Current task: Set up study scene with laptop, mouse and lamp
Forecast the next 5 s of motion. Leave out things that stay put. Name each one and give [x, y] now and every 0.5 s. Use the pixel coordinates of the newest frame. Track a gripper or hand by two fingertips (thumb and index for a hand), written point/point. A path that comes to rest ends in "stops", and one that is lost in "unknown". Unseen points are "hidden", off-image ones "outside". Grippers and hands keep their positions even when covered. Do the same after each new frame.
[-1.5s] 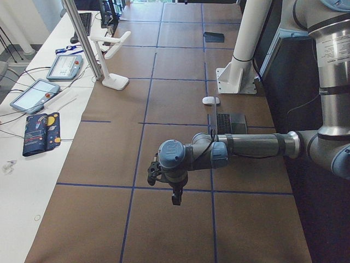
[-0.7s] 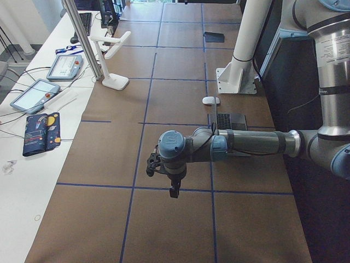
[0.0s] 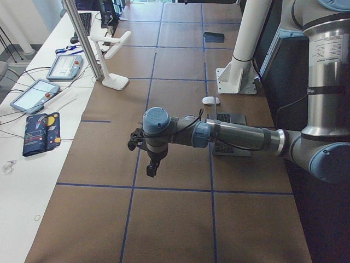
open grey laptop: [229, 132] [229, 132] [229, 132] [229, 132] [229, 132] [229, 132] [230, 132] [231, 132] [232, 131] [229, 130] [212, 130]
green-handled reacher stick: hidden hidden hidden hidden hidden hidden [45, 1] [51, 1] [56, 2] [58, 3] [59, 3]
robot's left gripper: [155, 174]/[163, 156] [148, 160]/[160, 145] [156, 137]/[170, 127] [171, 111]/[186, 103] [194, 99]/[210, 93] [205, 102]/[221, 98] [207, 111]/[223, 107] [207, 115]/[221, 112] [212, 114]/[213, 114] [208, 112]/[209, 112] [195, 111]/[196, 111]

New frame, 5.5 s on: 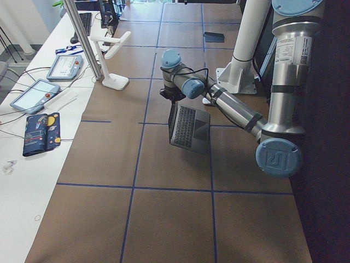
open grey laptop: [189, 128] [169, 116] [154, 105] [149, 98] [148, 97] stops
green-handled reacher stick: [59, 3] [59, 3] [59, 4] [60, 5] [59, 4] [58, 2] [57, 3] [52, 8] [46, 11] [38, 12] [31, 14]
hand on the right: outside outside outside outside outside outside outside [58, 10]/[56, 13] [52, 11]/[50, 15] [43, 14]/[40, 17] [34, 16]/[31, 20]
robot's left gripper: [174, 102]/[175, 103] [151, 94]/[152, 94] [137, 81]/[138, 81] [134, 77]/[135, 77] [132, 73]/[136, 74] [127, 72]/[136, 72] [131, 84]/[142, 84] [134, 110]/[148, 108] [136, 137]/[150, 128] [146, 169]/[155, 153] [153, 178]/[157, 160]
robot's right gripper: [187, 4]/[186, 0] [187, 4]/[186, 0] [187, 4]/[186, 0] [187, 4]/[186, 0] [187, 4]/[186, 0] [187, 4]/[186, 0] [187, 4]/[186, 0] [187, 4]/[186, 0] [185, 5]/[184, 1] [185, 8]/[183, 4] [188, 16]/[187, 13]

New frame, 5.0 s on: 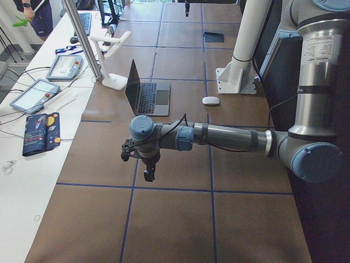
black mouse pad: [214, 37] [214, 37] [214, 37] [214, 37] [214, 37] [214, 37] [214, 37] [215, 38] [213, 40] [209, 44] [196, 52]
green-handled reacher stick: [31, 14] [32, 21] [33, 23] [33, 22] [33, 22] [36, 24] [41, 28] [42, 29] [40, 22] [41, 18] [46, 25]
hand on the left: outside outside outside outside outside outside [26, 41]/[27, 44] [15, 42]/[15, 45] [12, 42]/[13, 46] [13, 42]/[13, 45] [19, 40]/[20, 43]
hand on the right: [33, 16]/[31, 20] [36, 22]/[33, 26] [35, 22]/[33, 27] [32, 20]/[31, 24] [28, 17]/[30, 21] [31, 17]/[32, 21] [36, 19]/[38, 22] [37, 20]/[39, 24] [40, 17]/[40, 21] [42, 17]/[42, 20] [43, 21]/[43, 24]
robot's right gripper: [188, 17]/[187, 13] [197, 24]/[197, 20] [205, 27]/[204, 23] [208, 34]/[208, 29] [209, 34]/[208, 30] [209, 35]/[208, 31] [208, 35]/[208, 33] [208, 35]/[208, 34] [207, 35]/[207, 35] [202, 41]/[202, 41] [189, 48]/[189, 48]

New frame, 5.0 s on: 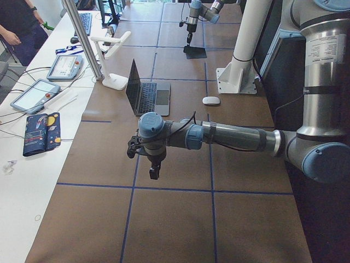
black mouse pad: [195, 53] [182, 59] [169, 65] [160, 70] stops
green-handled reacher stick: [46, 26] [45, 27] [44, 28] [43, 28] [41, 25] [38, 23] [40, 25] [39, 23] [38, 22] stops
hand on the left: [19, 40]/[20, 43] [16, 42]/[17, 45] [14, 44]/[15, 47] [14, 43]/[14, 47] [19, 36]/[19, 40] [24, 29]/[23, 33] [30, 20]/[29, 24] [26, 24]/[25, 28] [25, 30]/[24, 34] [25, 35]/[23, 40] [24, 36]/[22, 40]
robot's left gripper: [157, 176]/[161, 158] [158, 175]/[162, 156] [159, 175]/[163, 156] [159, 175]/[163, 156] [158, 174]/[162, 156] [155, 166]/[160, 148] [158, 136]/[164, 119] [173, 115]/[178, 100] [181, 107]/[183, 94] [192, 98]/[193, 87] [207, 98]/[208, 88]
robot's right gripper: [188, 48]/[188, 48] [172, 56]/[172, 56] [157, 64]/[157, 63] [153, 64]/[153, 64] [152, 64]/[153, 63] [151, 61]/[154, 57] [153, 46]/[156, 40] [161, 27]/[160, 20] [171, 5]/outside outside outside

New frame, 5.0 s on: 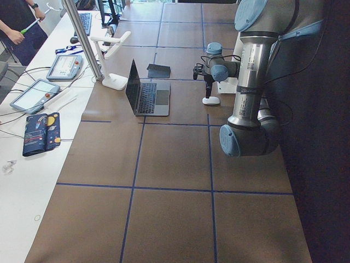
white computer mouse: [211, 101] [211, 101] [211, 101] [211, 101] [211, 101] [211, 100] [210, 97] [209, 95] [197, 81] [184, 70] [171, 66]
robot's left gripper: [207, 98]/[208, 88] [211, 99]/[210, 89] [211, 102]/[210, 93] [214, 104]/[212, 95] [214, 104]/[213, 95] [213, 104]/[213, 96] [213, 103]/[212, 98] [212, 99]/[212, 93] [203, 86]/[203, 79] [184, 72]/[185, 66] [167, 66]/[167, 61]

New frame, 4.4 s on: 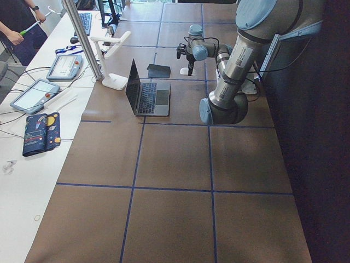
white computer mouse: [188, 71] [175, 67] [162, 62] [157, 64] [157, 68] stops
hand on the right: [42, 19]/[43, 22] [42, 19]/[43, 22] [42, 19]/[43, 22] [42, 19]/[43, 23] [43, 19]/[43, 23] [43, 19]/[43, 23] [43, 20]/[44, 24] [44, 22]/[45, 25] [45, 24]/[46, 27] stops
robot's left gripper: [190, 76]/[190, 70] [171, 67]/[172, 61] [160, 65]/[161, 60] [157, 67]/[159, 62] [158, 69]/[160, 62] [160, 68]/[162, 60] [169, 75]/[170, 65] [171, 93]/[174, 82] [163, 127]/[169, 114] [169, 163]/[175, 147] [175, 185]/[180, 166]

